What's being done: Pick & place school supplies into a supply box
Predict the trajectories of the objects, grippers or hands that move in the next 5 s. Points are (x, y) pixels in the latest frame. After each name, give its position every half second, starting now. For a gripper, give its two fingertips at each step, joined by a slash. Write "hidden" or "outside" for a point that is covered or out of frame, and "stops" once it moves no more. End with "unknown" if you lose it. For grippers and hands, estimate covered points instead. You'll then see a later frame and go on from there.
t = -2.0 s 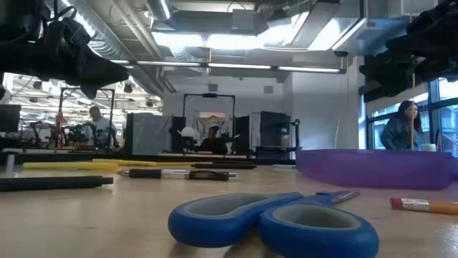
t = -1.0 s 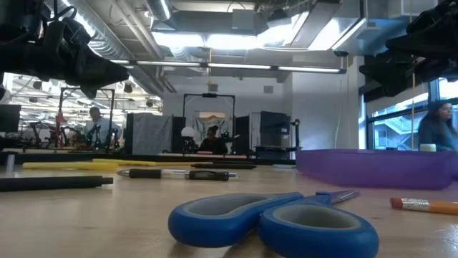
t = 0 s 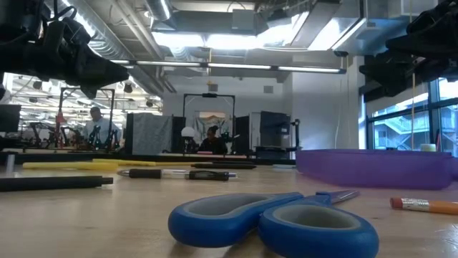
robot's right gripper: (386, 46)/(361, 70) (386, 46)/(361, 70) (386, 46)/(361, 70) (386, 46)/(361, 70) (386, 46)/(361, 70) (386, 46)/(361, 70) (386, 45)/(361, 70) (388, 41)/(362, 72) (353, 50)/(352, 67) (328, 112)/(338, 113) (320, 154)/(328, 152)

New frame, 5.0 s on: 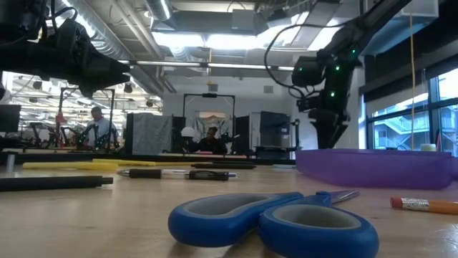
light blue pen: (299, 167) (299, 167) (299, 167) (299, 167) (299, 167) (299, 167) (299, 167) (299, 167) (299, 167) (299, 163) (300, 146)
robot's right gripper: (320, 154)/(328, 152) (319, 172)/(326, 168) (316, 173)/(326, 171) (321, 173)/(326, 172) (320, 172)/(322, 172) (320, 159)/(321, 158) (316, 131)/(317, 131) (325, 162)/(327, 159) (326, 174)/(329, 172) (327, 173)/(328, 172) (324, 152)/(325, 152)

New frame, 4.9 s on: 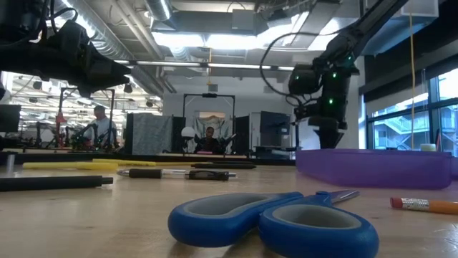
light blue pen: (299, 151) (303, 123) (332, 128) (347, 134) (355, 151) hidden hidden hidden hidden hidden hidden
robot's right gripper: (324, 159)/(325, 159) (342, 130)/(341, 130) (376, 131)/(373, 130) (367, 126)/(362, 125) (362, 148)/(357, 147) (366, 164)/(353, 163) (338, 123)/(332, 121) (339, 99)/(334, 105) (348, 74)/(342, 87) (373, 75)/(361, 91) (410, 153)/(392, 153)

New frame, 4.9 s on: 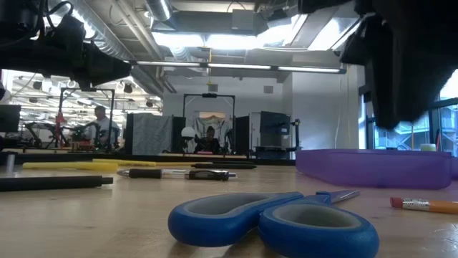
robot's right gripper: (405, 130)/(387, 135) (412, 200)/(395, 191) (417, 215)/(407, 206) (405, 213)/(398, 207) (399, 213)/(393, 206) (405, 207)/(404, 207) (414, 185)/(411, 184) (396, 189)/(383, 178) (412, 194)/(396, 183) (417, 210)/(404, 200) (415, 224)/(402, 214)

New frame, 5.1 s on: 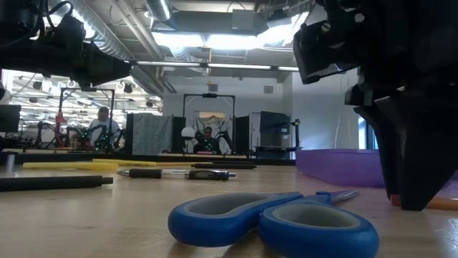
orange pencil: (429, 203) (434, 204) (436, 205) (438, 205) hidden hidden (367, 61) (364, 109) (368, 140) (378, 152) (384, 157)
robot's right gripper: (406, 221)/(395, 211) (420, 227)/(406, 218) (427, 227)/(414, 217) (437, 227)/(432, 224) (453, 200)/(450, 199) (345, 40)/(345, 41) (313, 21)/(313, 22) (321, 66)/(322, 67) (328, 114)/(329, 114) (338, 131)/(338, 132) (352, 149)/(353, 149)

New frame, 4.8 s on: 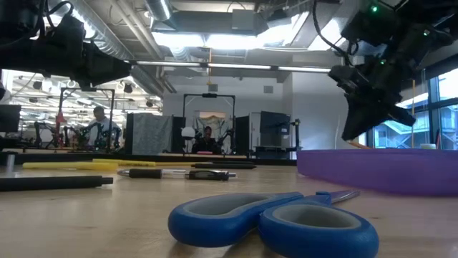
robot's right gripper: (345, 141)/(346, 141) (353, 149)/(353, 150) (350, 148)/(351, 149) (333, 137)/(334, 138) (349, 147)/(350, 147) (352, 147)/(357, 150) (329, 114)/(333, 120) (311, 91)/(313, 97) (292, 63)/(294, 70) (305, 49)/(305, 60) (313, 43)/(311, 55)

